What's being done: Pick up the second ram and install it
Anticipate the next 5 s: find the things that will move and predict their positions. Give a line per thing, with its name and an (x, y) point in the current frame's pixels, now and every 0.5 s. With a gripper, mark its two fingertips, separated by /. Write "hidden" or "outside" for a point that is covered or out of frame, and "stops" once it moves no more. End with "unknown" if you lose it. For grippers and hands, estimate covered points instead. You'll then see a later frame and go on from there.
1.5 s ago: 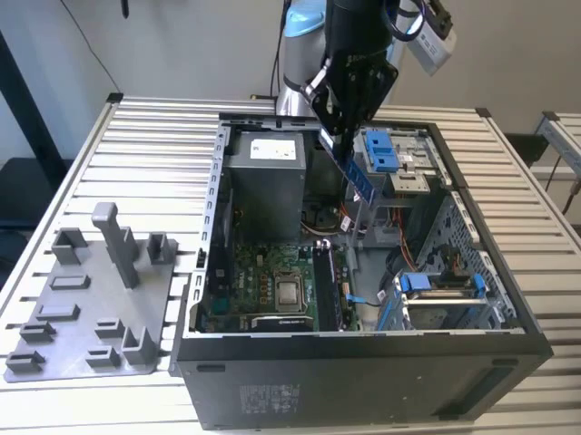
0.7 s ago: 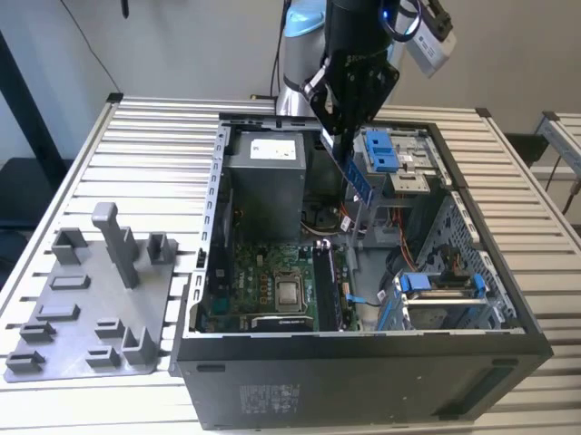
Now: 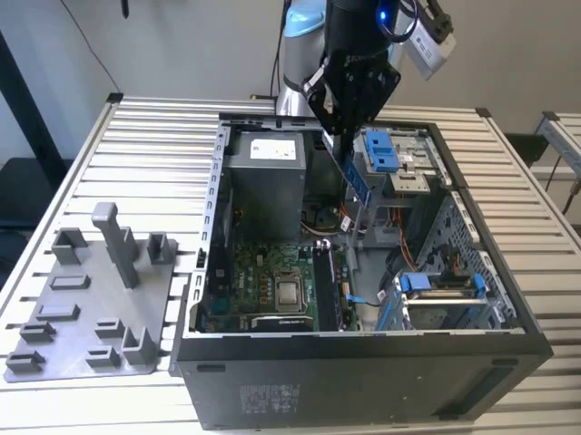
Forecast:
RAM stick: (346, 169) (346, 170) (345, 171) (345, 172) (344, 172) (344, 172) (343, 172) (345, 173) (346, 174) (346, 177) (345, 184)
black two-finger gripper: (340, 164)/(346, 162) (340, 165)/(346, 163) (340, 166)/(346, 164) (340, 166)/(346, 165) (339, 166)/(346, 166) (339, 166)/(346, 166) (339, 167)/(346, 167) (340, 167)/(347, 167) (341, 169)/(349, 169) (342, 171)/(349, 171) (340, 177)/(348, 177)

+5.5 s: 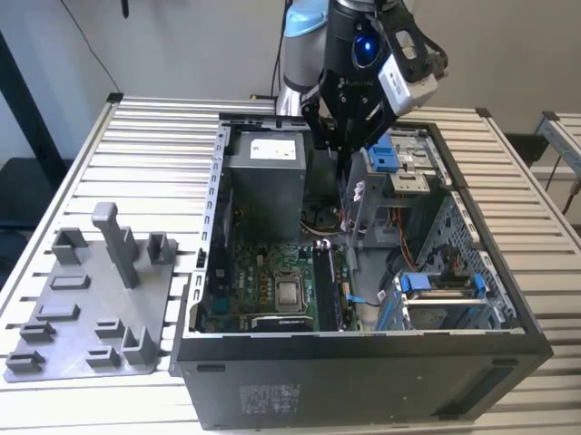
RAM stick: (343, 191) (342, 196) (341, 201) (340, 207) (340, 213) (340, 218) (342, 224) (344, 230) (343, 236) (341, 244) (338, 250)
black two-finger gripper: (339, 183)/(346, 183) (337, 188)/(345, 188) (336, 193)/(343, 193) (335, 198)/(342, 198) (335, 204)/(342, 204) (335, 209)/(342, 209) (337, 215)/(344, 215) (339, 220)/(346, 220) (339, 226)/(345, 226) (337, 233)/(343, 233) (334, 239)/(340, 239)

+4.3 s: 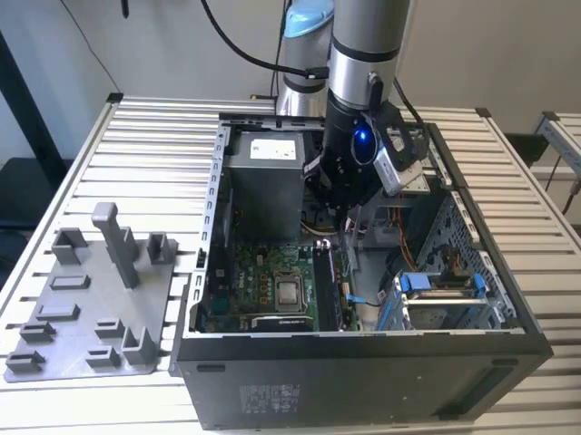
RAM stick: (342, 241) (339, 247) (337, 253) (334, 258) (332, 263) (330, 268) (329, 274) (328, 279) (328, 284) stops
black two-finger gripper: (338, 231)/(344, 231) (335, 237)/(341, 237) (332, 242)/(339, 242) (330, 247)/(336, 247) (327, 252)/(334, 252) (325, 257)/(331, 257) (325, 263)/(331, 263) (324, 269)/(330, 269) (324, 274)/(329, 274) stops

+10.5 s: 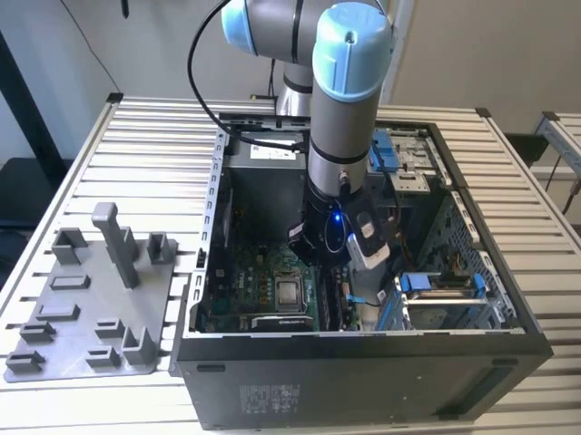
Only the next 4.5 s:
black two-finger gripper: (321, 282)/(329, 282) (320, 278)/(331, 278) (319, 273)/(332, 273) (320, 268)/(333, 268) (321, 266)/(332, 266) stops

